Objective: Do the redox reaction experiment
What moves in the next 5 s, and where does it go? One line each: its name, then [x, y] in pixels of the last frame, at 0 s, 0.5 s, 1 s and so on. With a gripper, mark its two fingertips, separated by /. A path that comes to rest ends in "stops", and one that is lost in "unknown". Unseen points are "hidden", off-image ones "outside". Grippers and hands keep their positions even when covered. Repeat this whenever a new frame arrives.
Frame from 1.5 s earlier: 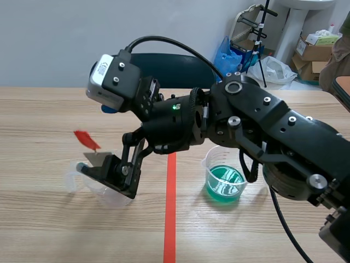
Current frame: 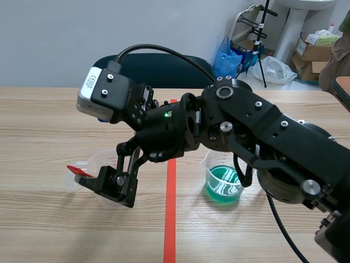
metal strip with red tab: [98, 181] [98, 181] [98, 181] [98, 181] [98, 181] [98, 181] [98, 182] [97, 188] stops
robot's right gripper: [81, 172]/[102, 117] [81, 172]/[102, 117] [81, 172]/[102, 117] [81, 172]/[102, 117] [81, 172]/[102, 117] [81, 172]/[102, 117] [80, 177]/[102, 122] [80, 199]/[110, 132] [154, 150]/[201, 93] [219, 132]/[280, 85] [251, 115]/[313, 71]

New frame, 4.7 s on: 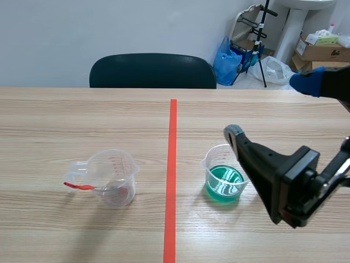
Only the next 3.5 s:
robot's right gripper: [237, 126]/[299, 79] [254, 115]/[317, 72] [255, 121]/[316, 78] [255, 122]/[316, 78] [258, 137]/[317, 90] stops

